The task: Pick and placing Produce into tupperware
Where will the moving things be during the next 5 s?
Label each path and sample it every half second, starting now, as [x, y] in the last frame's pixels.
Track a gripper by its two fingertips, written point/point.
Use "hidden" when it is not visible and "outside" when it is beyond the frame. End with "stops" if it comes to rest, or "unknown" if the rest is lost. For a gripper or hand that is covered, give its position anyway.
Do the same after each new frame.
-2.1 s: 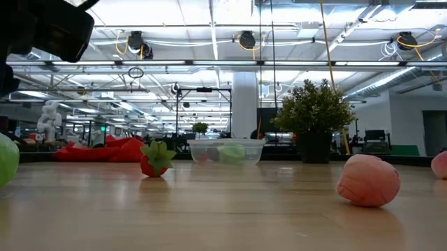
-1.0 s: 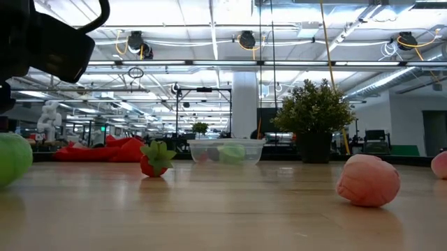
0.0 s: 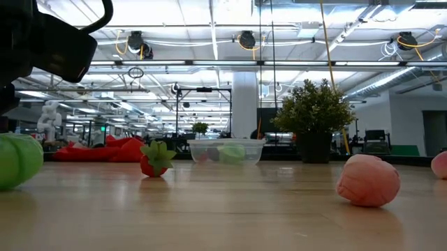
green plush cucumber: [17, 161] [30, 130] [95, 101] [154, 90] [184, 92] [202, 101] [223, 117] [238, 125] stops
robot's left gripper: outside [4, 145]/[6, 132] [88, 113]/[97, 104] [150, 101]/[161, 94] [180, 101]/[191, 95] [197, 104]/[208, 97] [222, 123]/[232, 117] [232, 136]/[243, 130] stops

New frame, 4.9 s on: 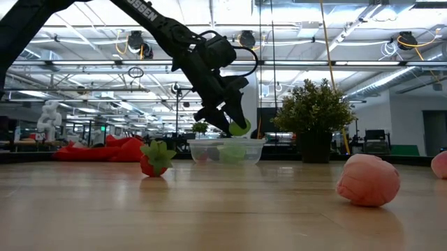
green plush cucumber: [240, 127] [240, 127] [237, 144] [238, 149] stops
robot's left gripper: [234, 134]/[246, 128] [234, 135]/[245, 128] [231, 154]/[245, 147] [234, 148]/[249, 140] [226, 137]/[239, 131] [188, 109]/[200, 109] [143, 79]/[154, 78] [97, 91]/[106, 92] [80, 92]/[91, 91] [83, 89]/[94, 87] [85, 88]/[95, 87]
robot's right gripper: outside outside outside outside outside outside outside outside outside/[170, 18] [152, 76]/[158, 87] [150, 96]/[157, 106]

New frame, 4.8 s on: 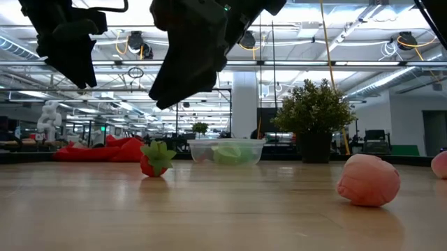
red plush strawberry: [156, 160] [156, 160] [156, 160] [156, 160] [156, 161] [156, 162] [161, 163] [165, 164] [164, 165] [162, 163] [159, 160]
robot's right gripper: [151, 97]/[158, 106] [151, 102]/[158, 113] [134, 78]/[142, 92] [151, 126]/[158, 133] [149, 144]/[156, 151] [148, 155]/[156, 163] [154, 159]/[161, 166] [158, 168]/[165, 174] [159, 168]/[164, 173] [159, 169]/[163, 172] [157, 167]/[161, 170]

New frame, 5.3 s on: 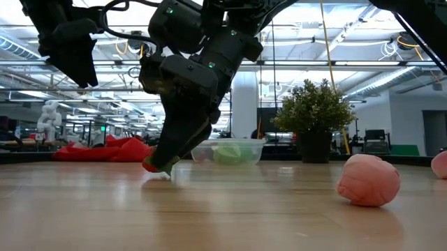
red plush strawberry: [159, 160] [163, 118] [199, 108] [223, 115] [233, 128] [230, 132] [228, 133] [227, 133] [227, 134] [226, 136] [225, 139]
robot's right gripper: [157, 166]/[161, 169] [162, 123]/[165, 127] [205, 110]/[208, 111] [222, 118]/[226, 119] [232, 132]/[235, 132] [229, 133]/[232, 133] [230, 139]/[233, 139] [226, 137]/[229, 137] stops

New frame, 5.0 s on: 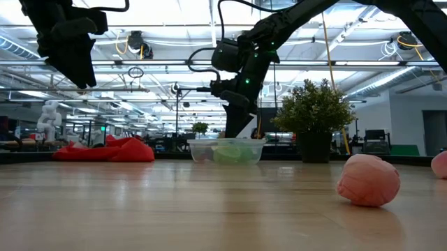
robot's left gripper: [84, 89]/[94, 87] [85, 89]/[95, 87] [87, 89]/[96, 85] [86, 87]/[93, 83] [84, 86]/[93, 81] [93, 83]/[102, 73] [100, 80]/[110, 67] stops
robot's right gripper: [226, 138]/[230, 138] [243, 125]/[247, 126] [295, 105]/[296, 109] [396, 114]/[388, 111] outside/[431, 100] [446, 90]/[434, 89] outside outside outside/[443, 137] outside outside

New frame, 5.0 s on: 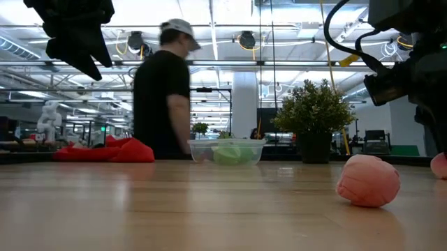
pink plush peach: [441, 165] [440, 166] [440, 166] [421, 155] [373, 129] [327, 109] [289, 115] [250, 121] [234, 126] [235, 130] [235, 135]
robot's right gripper: outside outside outside outside [409, 152]/[409, 159] [316, 98]/[318, 108] [247, 87]/[249, 92] [225, 114]/[229, 116] [227, 128]/[231, 130] [234, 138]/[237, 139] [230, 137]/[233, 139]

